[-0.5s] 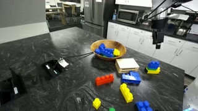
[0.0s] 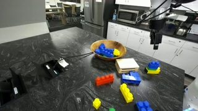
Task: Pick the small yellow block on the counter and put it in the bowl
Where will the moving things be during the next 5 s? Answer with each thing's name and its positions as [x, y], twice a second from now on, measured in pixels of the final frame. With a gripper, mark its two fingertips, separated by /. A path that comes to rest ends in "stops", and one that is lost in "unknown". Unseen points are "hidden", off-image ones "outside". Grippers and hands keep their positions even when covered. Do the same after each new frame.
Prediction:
gripper: [151, 44]/[155, 49] [138, 48]/[141, 56] [138, 47]/[141, 55] [127, 50]/[130, 59] [123, 53]/[124, 63] [121, 55]/[122, 65] [112, 68]/[110, 79] [111, 68]/[108, 79] [109, 75]/[109, 88] [100, 80]/[106, 95] [90, 87]/[98, 101]

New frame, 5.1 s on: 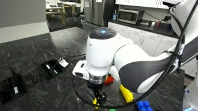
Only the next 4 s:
small yellow block: [97, 104] [97, 104] [97, 104] [97, 103] [93, 91] [97, 61] [109, 56] [114, 53] [115, 53]
gripper: [89, 88]/[98, 102] [89, 92]/[100, 105] [90, 94]/[101, 106] [93, 97]/[99, 105] [92, 90]/[95, 94] [96, 59]/[97, 63] [110, 54]/[109, 57] [118, 52]/[116, 54] [119, 52]/[116, 53]

